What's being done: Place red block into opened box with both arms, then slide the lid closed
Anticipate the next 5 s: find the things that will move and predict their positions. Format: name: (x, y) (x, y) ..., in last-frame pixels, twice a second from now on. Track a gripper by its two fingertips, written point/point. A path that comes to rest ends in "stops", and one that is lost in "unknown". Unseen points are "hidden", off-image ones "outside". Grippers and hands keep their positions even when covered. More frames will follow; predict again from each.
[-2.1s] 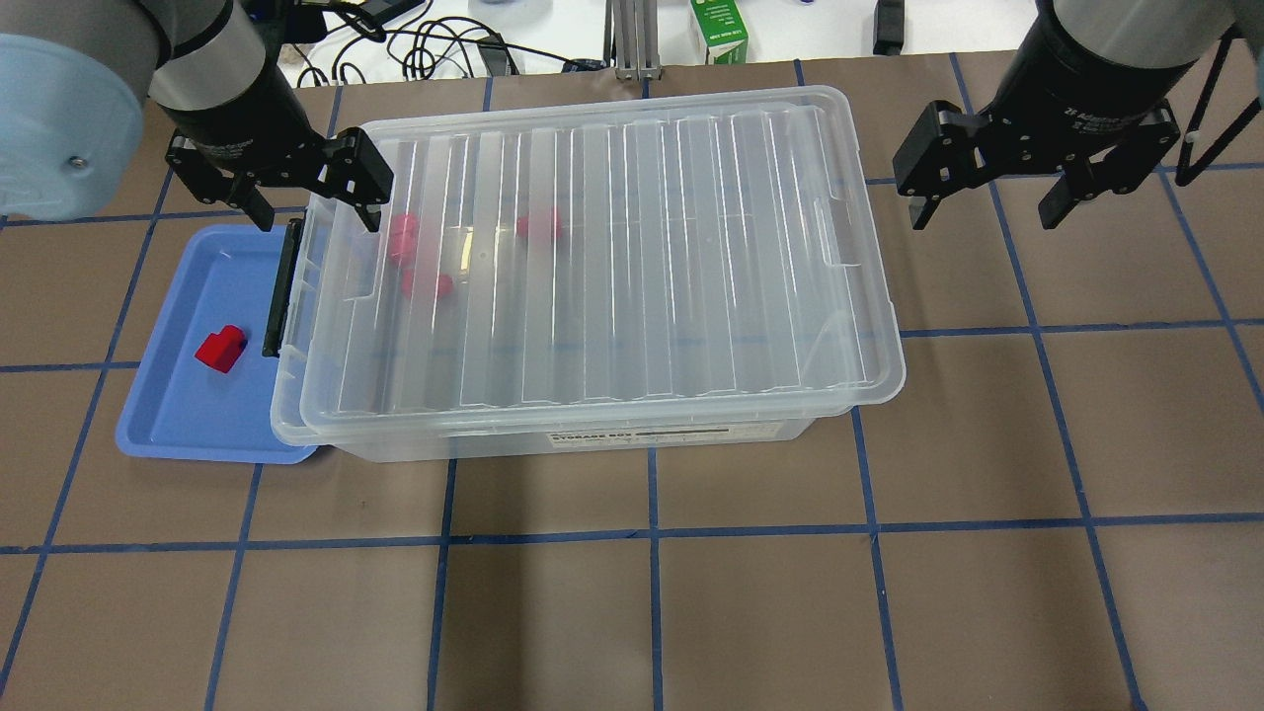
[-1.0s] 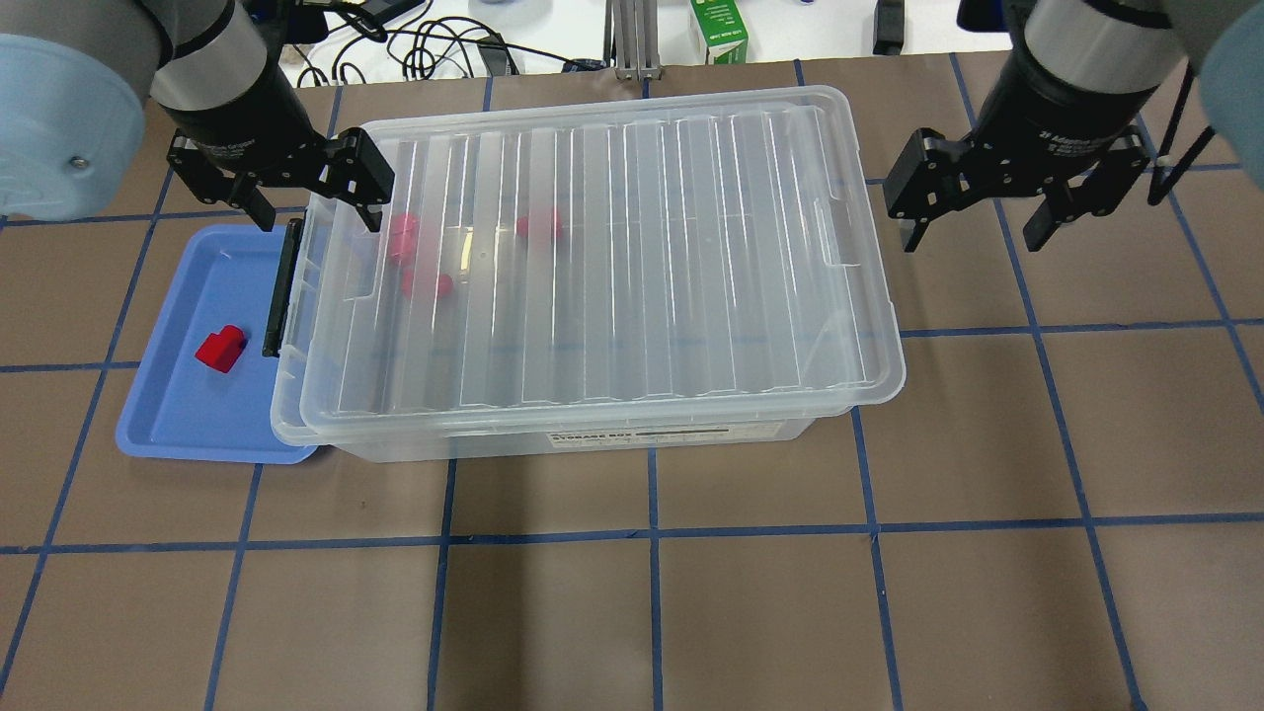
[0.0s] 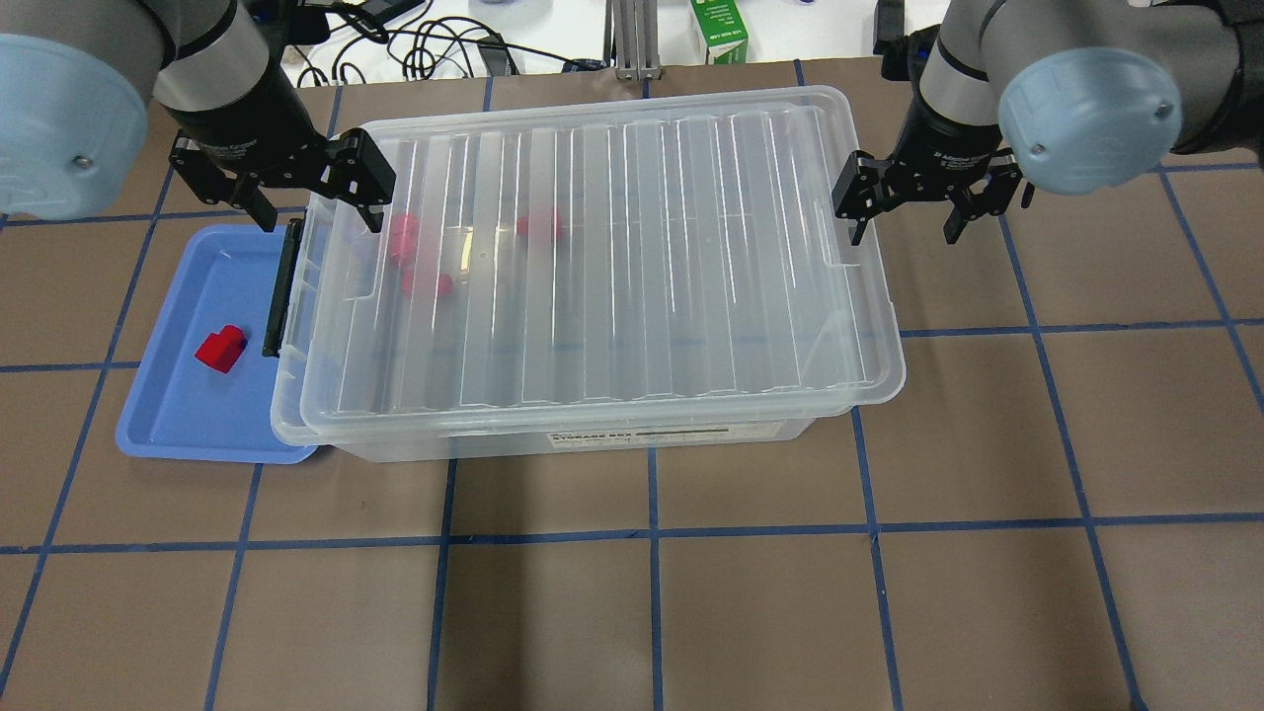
clear plastic lid: (598, 257) (598, 257) (611, 255) (639, 251) (676, 249) (709, 246) (735, 245) (752, 245) (763, 245) (774, 245) (779, 245)
robot's left gripper: (273, 220)/(371, 221) (272, 220)/(371, 220) (272, 220)/(371, 220) (272, 220)/(371, 221) (273, 221)/(371, 221) (273, 220)/(372, 221) (273, 220)/(371, 220) (273, 220)/(371, 221) (274, 220)/(372, 221) (273, 221)/(372, 221) (212, 223)/(307, 228)
robot's right gripper: (858, 236)/(946, 236) (850, 244)/(933, 243) (853, 243)/(935, 243) (901, 232)/(985, 235) (934, 229)/(1020, 232) (959, 227)/(1046, 229) (988, 229)/(1076, 226) (1008, 230)/(1097, 225) (1023, 231)/(1112, 224) (1031, 232)/(1120, 222) (1039, 234)/(1129, 223)

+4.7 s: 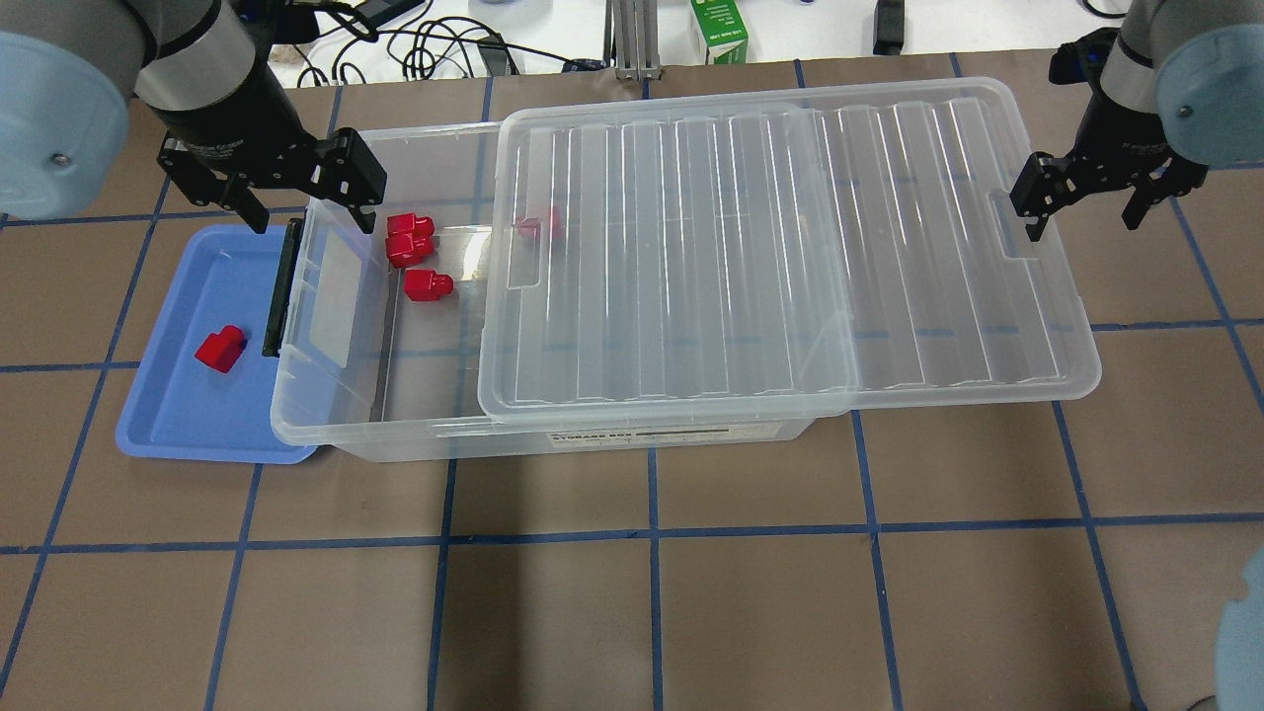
red block: (221, 348) (221, 348) (221, 348) (221, 348) (221, 348) (221, 347) (218, 337) (252, 310) (290, 282) (327, 254) (360, 284)
robot's left gripper: (263, 221)/(362, 221) (157, 232)/(247, 240) (107, 268)/(175, 289) (130, 308)/(187, 332) (168, 339)/(219, 361) (189, 350)/(231, 367) (204, 345)/(222, 353) (172, 314)/(193, 322) (201, 254)/(228, 261) (323, 261)/(352, 263) (377, 316)/(405, 316)
robot's right gripper: (1035, 233)/(1125, 223) (1038, 234)/(1128, 223) (1039, 211)/(1135, 201) (1064, 200)/(1173, 191) (1048, 223)/(1164, 224) (1044, 218)/(1159, 221) (1053, 217)/(1172, 219) stops

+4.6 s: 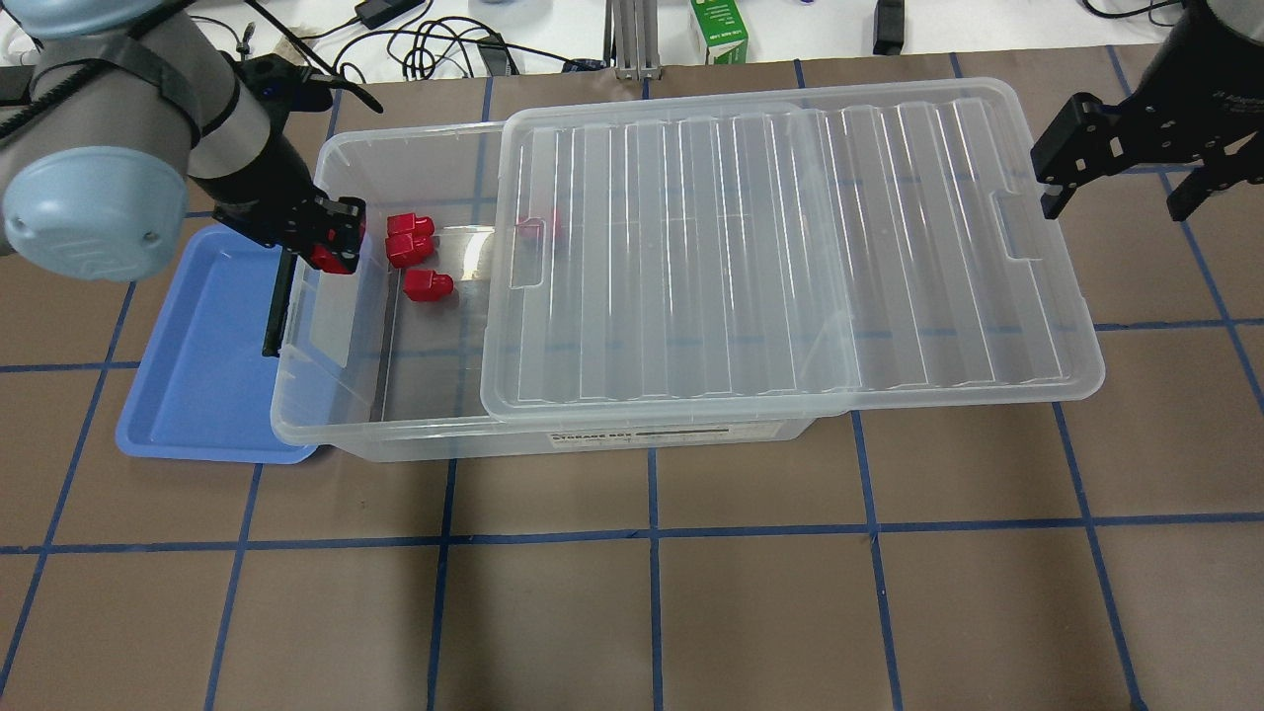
red block: (332, 251) (364, 288) (396, 325) (424, 356) (437, 366) stops
robot's left gripper: (333, 267)/(363, 268) (380, 322)/(408, 322) (402, 355)/(428, 355) (413, 369)/(438, 370) (418, 373)/(444, 373) (380, 337)/(451, 338) (339, 291)/(420, 292) (296, 243)/(390, 247) (272, 226)/(371, 230) stops
robot's right gripper: (1051, 210)/(1169, 212) (1050, 212)/(1167, 214) (1050, 212)/(1167, 215) (1049, 212)/(1166, 215) (1050, 212)/(1167, 215) (1049, 212)/(1166, 215) (1053, 217)/(1170, 218) (1083, 227)/(1191, 230) (1101, 221)/(1201, 219) (1086, 233)/(1180, 230) (1075, 250)/(1166, 248)

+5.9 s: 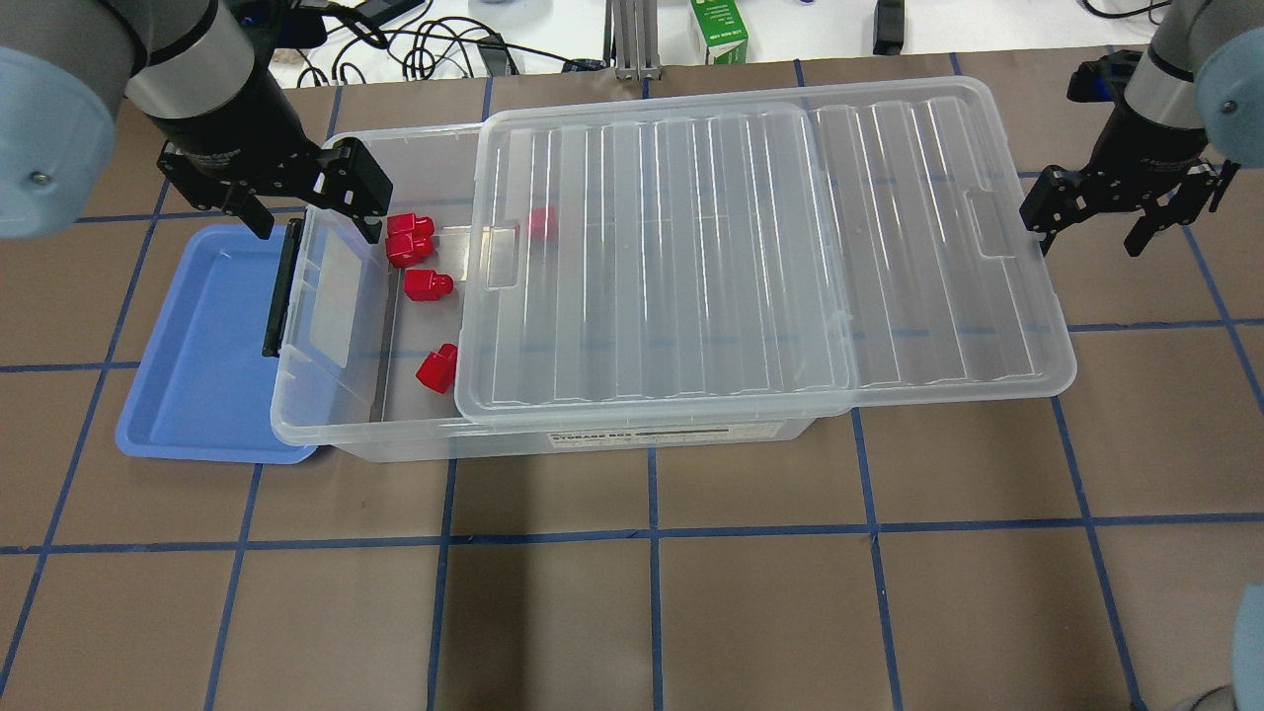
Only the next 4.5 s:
clear plastic lid: (754, 245) (712, 247) (674, 249) (644, 252) (613, 255) (600, 257) stops
robot's right gripper: (1034, 251)/(1121, 248) (998, 245)/(1083, 238) (959, 245)/(1043, 234) (923, 249)/(1005, 234) (898, 252)/(978, 236) (888, 254)/(968, 237) (888, 248)/(968, 231) (909, 211)/(999, 197) (929, 198)/(1039, 201) (950, 229)/(1066, 229)

